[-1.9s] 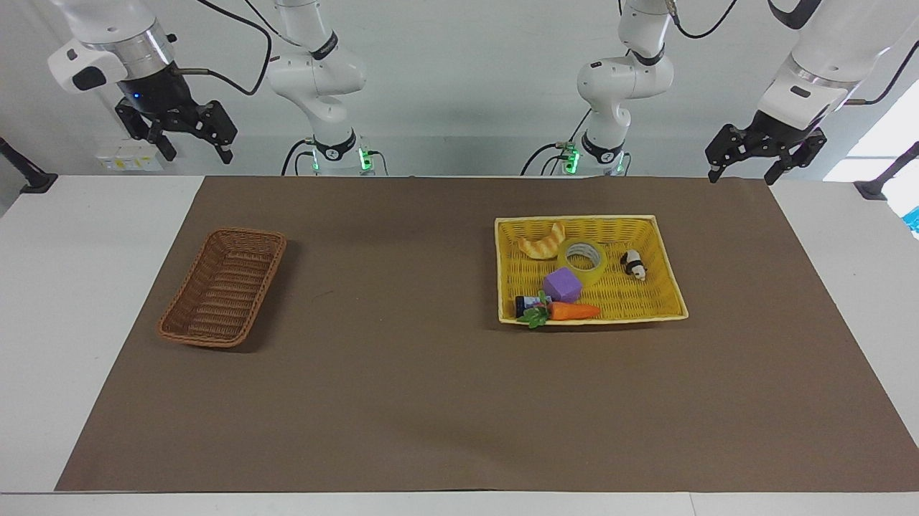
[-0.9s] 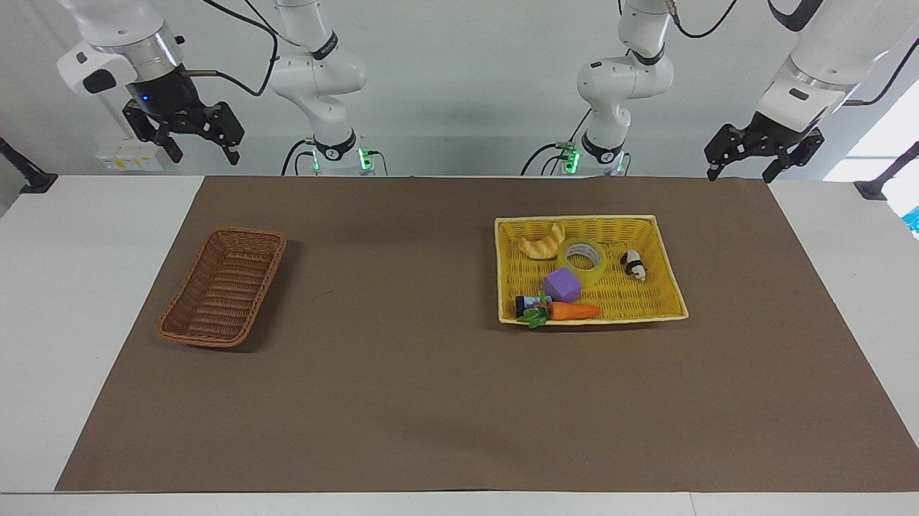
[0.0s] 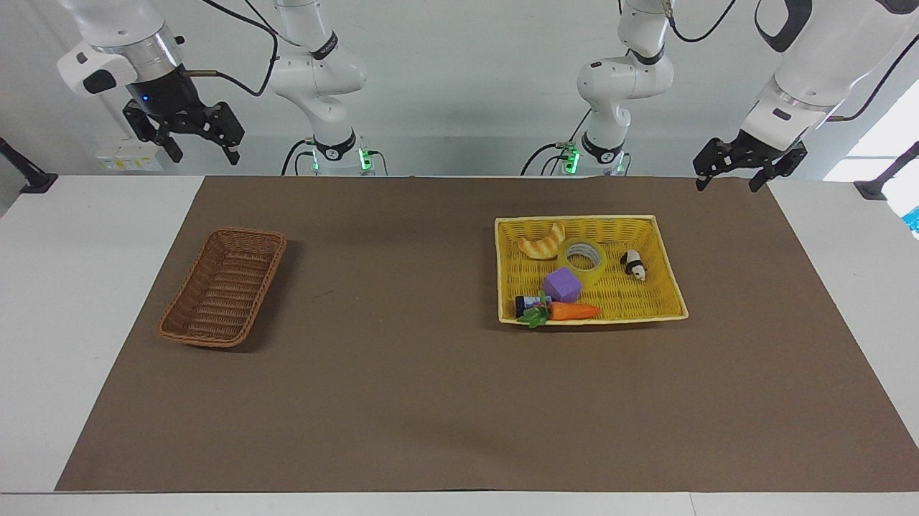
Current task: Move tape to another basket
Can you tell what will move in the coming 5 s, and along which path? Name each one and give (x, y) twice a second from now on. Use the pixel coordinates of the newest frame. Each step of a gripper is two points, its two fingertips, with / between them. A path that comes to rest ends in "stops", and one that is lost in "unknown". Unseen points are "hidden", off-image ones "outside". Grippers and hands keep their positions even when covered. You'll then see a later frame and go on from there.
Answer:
yellow tape roll: (582, 259) (582, 259) (582, 259) (582, 259) (582, 259) (582, 255) (602, 245) (612, 231) (578, 217) (514, 200) (478, 186)
robot's left gripper: (703, 186)/(753, 187) (658, 211)/(705, 211) (624, 232)/(664, 229) (590, 252)/(624, 244) (583, 260)/(605, 255) (590, 257)/(598, 255) (613, 245)/(621, 243) (646, 231)/(656, 230) (597, 221)/(606, 222) (521, 204)/(531, 205) (495, 189)/(504, 189)
robot's right gripper: (181, 159)/(235, 161) (181, 159)/(235, 161) (181, 159)/(235, 161) (181, 159)/(235, 161) (181, 159)/(235, 161) (181, 159)/(235, 161) (215, 161)/(264, 155) (299, 153)/(338, 138) (409, 164)/(442, 152) (448, 180)/(473, 168) (447, 196)/(470, 180)

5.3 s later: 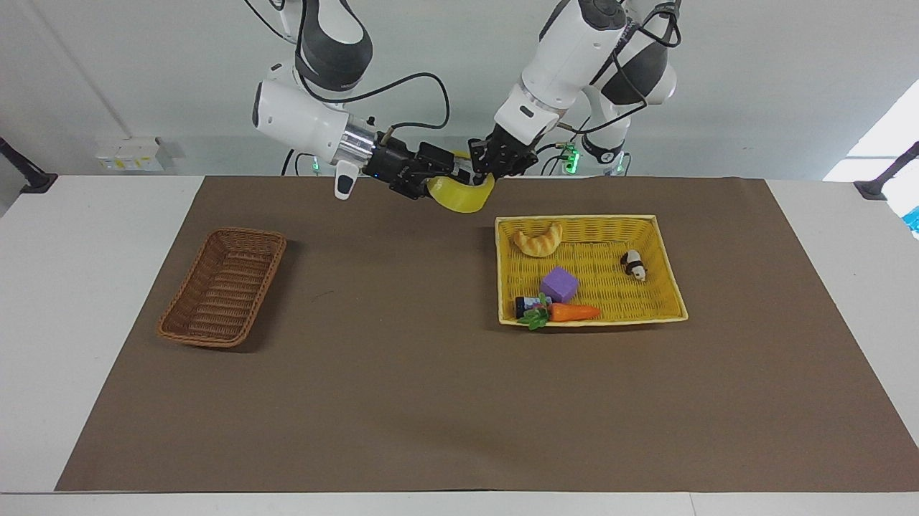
yellow tape roll: (461, 182) (453, 185) (444, 195) (400, 214) (311, 237) (234, 256) (206, 276) (211, 287) (224, 288) (232, 285) (235, 282)
robot's left gripper: (478, 185)/(487, 186) (470, 185)/(480, 186) (464, 175)/(494, 179) (538, 183)/(576, 180) (643, 205)/(684, 204) (694, 191)/(743, 192) stops
robot's right gripper: (447, 197)/(470, 180) (453, 195)/(467, 184) (456, 196)/(460, 193) (439, 205)/(439, 205) (311, 238)/(311, 238) (243, 258)/(243, 258) (218, 272)/(218, 272) (227, 282)/(227, 282) (226, 287)/(243, 279) (233, 284)/(272, 267) (234, 262)/(277, 253)

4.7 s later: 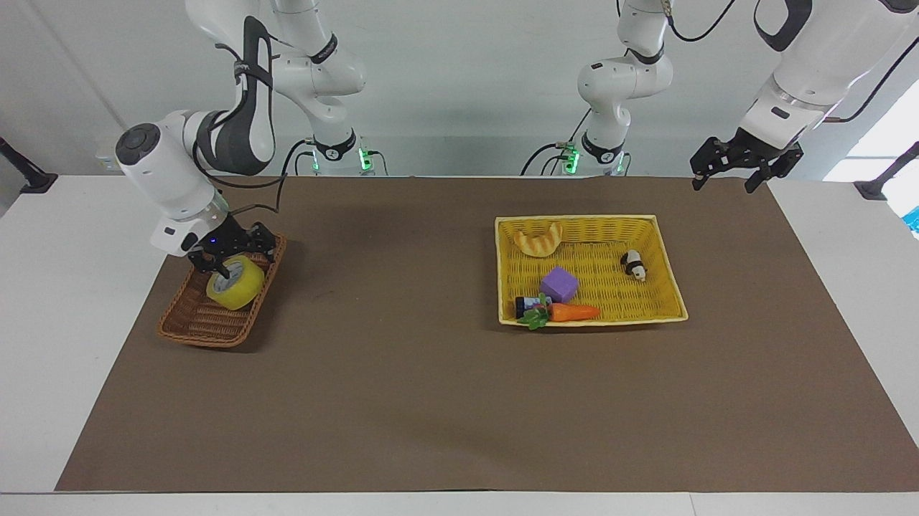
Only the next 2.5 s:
robot's right gripper: (230, 275)/(271, 261) (243, 240)/(289, 237) (207, 183)/(256, 184) (176, 169)/(226, 173) (181, 162)/(231, 167) (178, 160)/(230, 162)

